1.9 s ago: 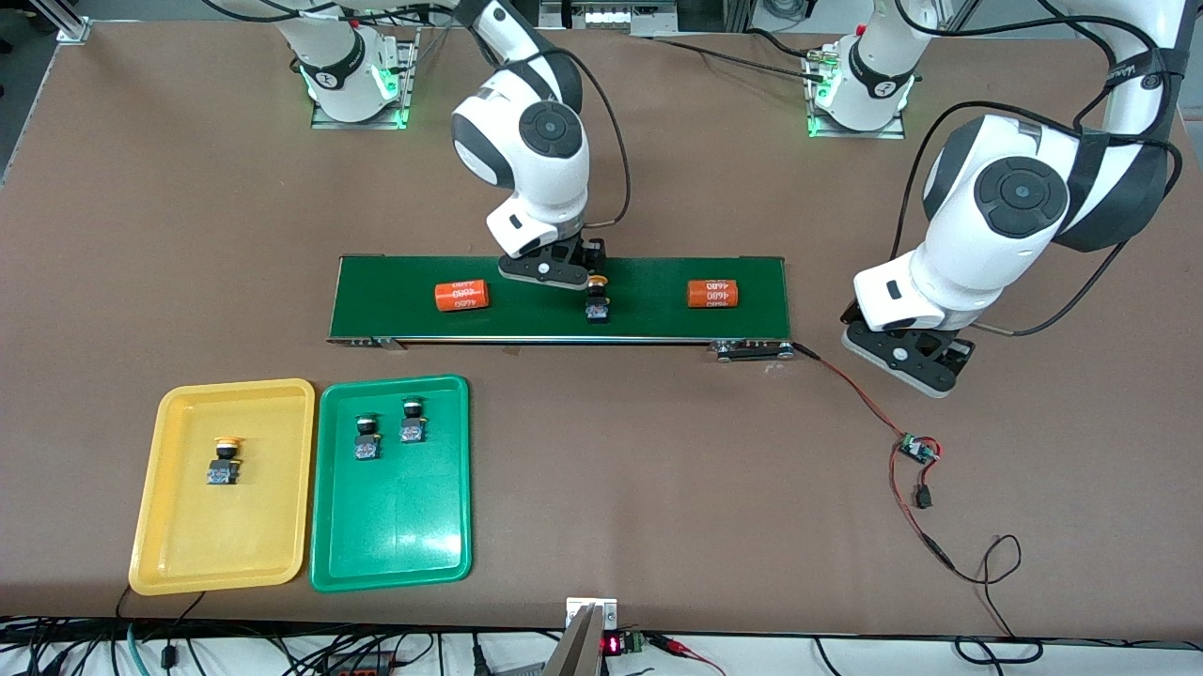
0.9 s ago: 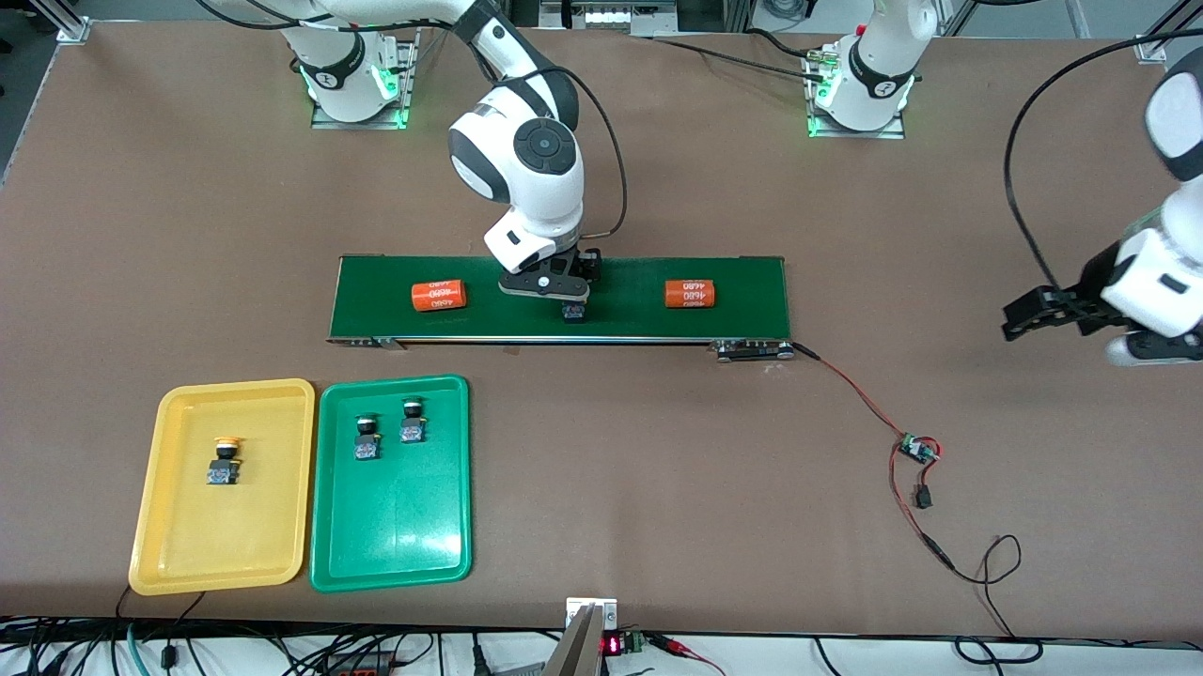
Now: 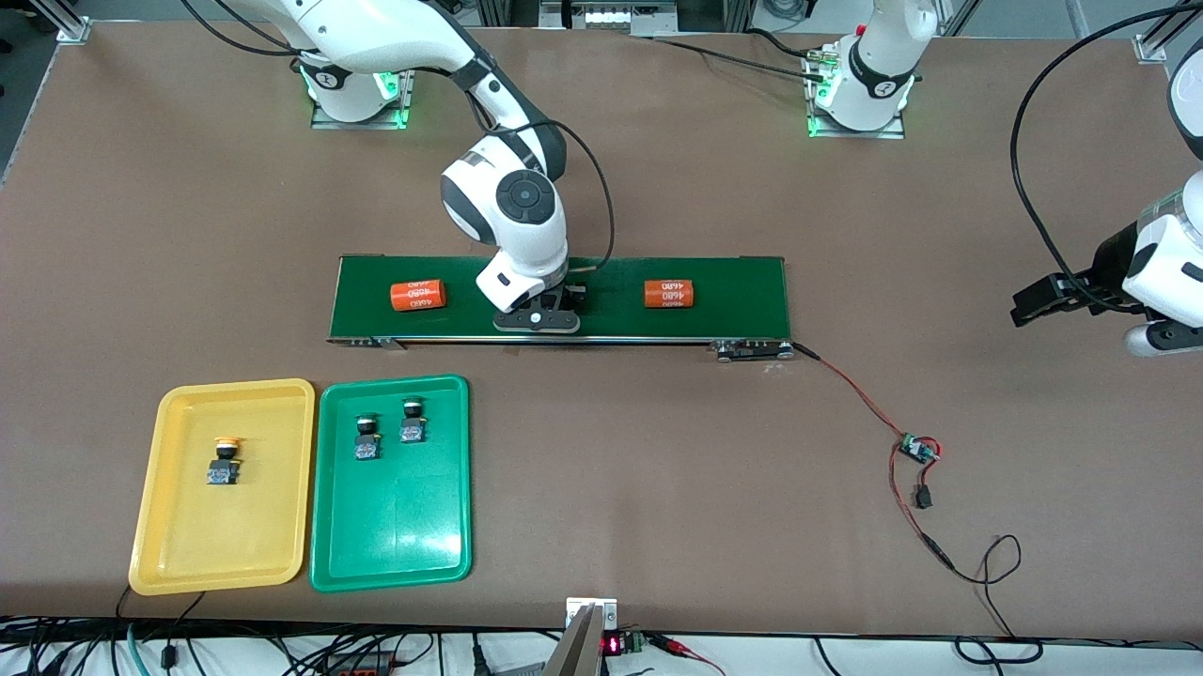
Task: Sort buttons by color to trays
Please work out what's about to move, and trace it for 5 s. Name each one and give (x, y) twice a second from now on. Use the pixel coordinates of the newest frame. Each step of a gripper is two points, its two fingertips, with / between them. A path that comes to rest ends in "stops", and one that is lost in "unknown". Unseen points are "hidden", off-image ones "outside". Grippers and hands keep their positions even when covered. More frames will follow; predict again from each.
yellow push button: (553, 299) (539, 300) (418, 340) (297, 379) (276, 401) (272, 420) (267, 439) stops
orange cylinder: (417, 295) (406, 295) (395, 295) (383, 295) (372, 295) (361, 295) (350, 295) (338, 295) (312, 307) (290, 321) (280, 329)
orange cylinder: (669, 293) (656, 293) (645, 293) (633, 293) (622, 293) (611, 293) (600, 293) (588, 293) (576, 293) (565, 293) (553, 293)
robot's left gripper: (1016, 319)/(1086, 309) (1029, 318)/(1100, 310) (1067, 280)/(1146, 276) (1059, 273)/(1136, 269) stops
robot's right gripper: (528, 313)/(564, 315) (520, 319)/(542, 321) (390, 378)/(414, 380) (279, 400)/(303, 401) (230, 426)/(254, 426) (239, 449)/(263, 448) (242, 448)/(270, 448) (230, 448)/(275, 448) (182, 410)/(242, 411) (110, 262)/(183, 264) (136, 244)/(206, 247)

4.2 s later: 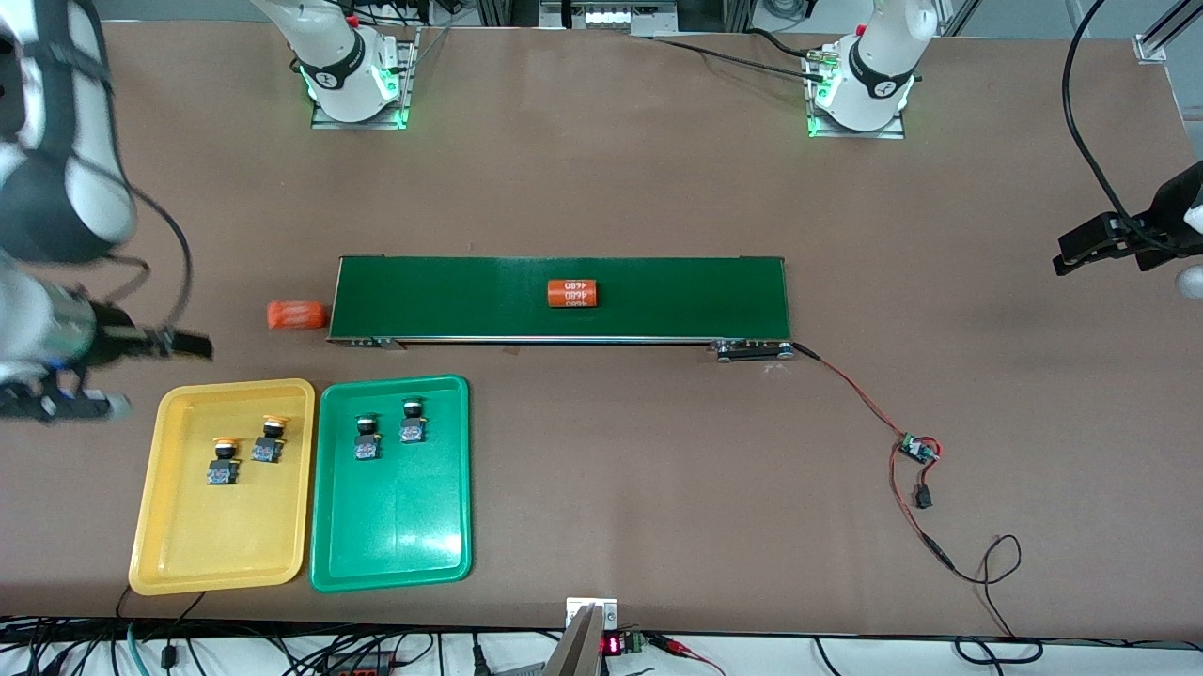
orange cylinder: (571, 293) (560, 293) (548, 293) (536, 293) (524, 293) (511, 293) (498, 293) (487, 293) (476, 293) (463, 293) (451, 293)
robot's right gripper: (140, 346)/(206, 348) (118, 234)/(191, 237) (134, 246)/(203, 248) (126, 248)/(195, 252) (118, 243)/(186, 251) (118, 239)/(186, 249) (127, 257)/(196, 264) (148, 263)/(218, 266) (178, 264)/(248, 264) stops

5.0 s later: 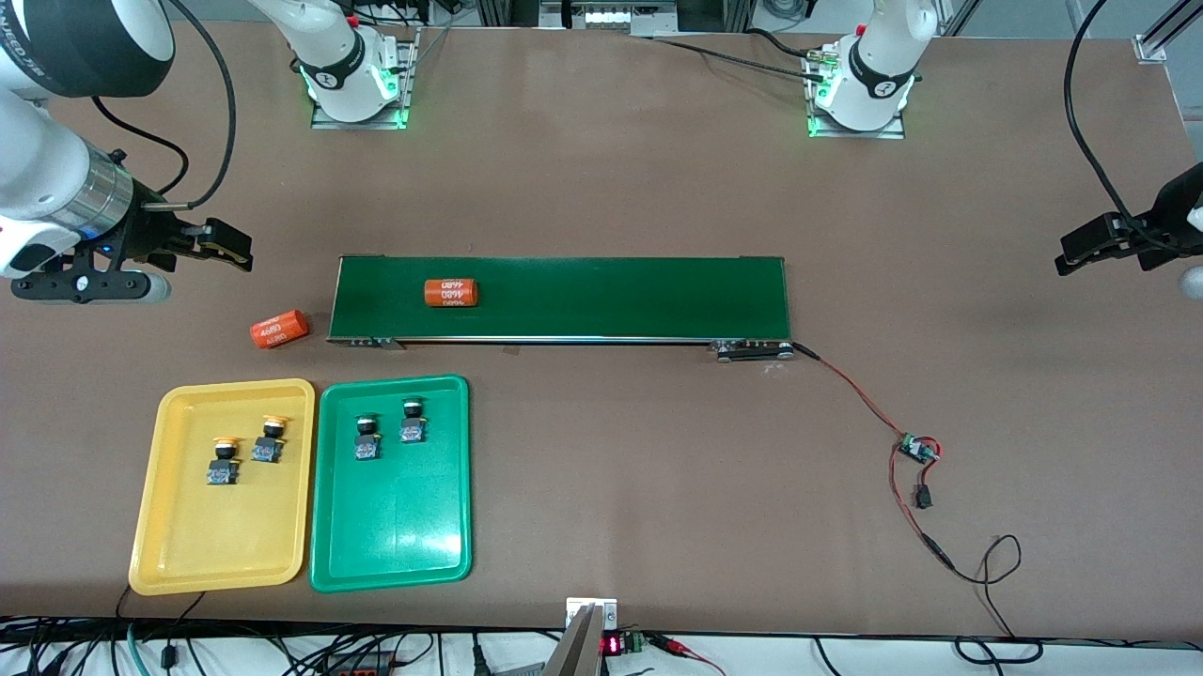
orange cylinder: (451, 293) (439, 293) (426, 293) (415, 293) (405, 292) (394, 291) (384, 291) (374, 291) (364, 291) (353, 291) (344, 291)

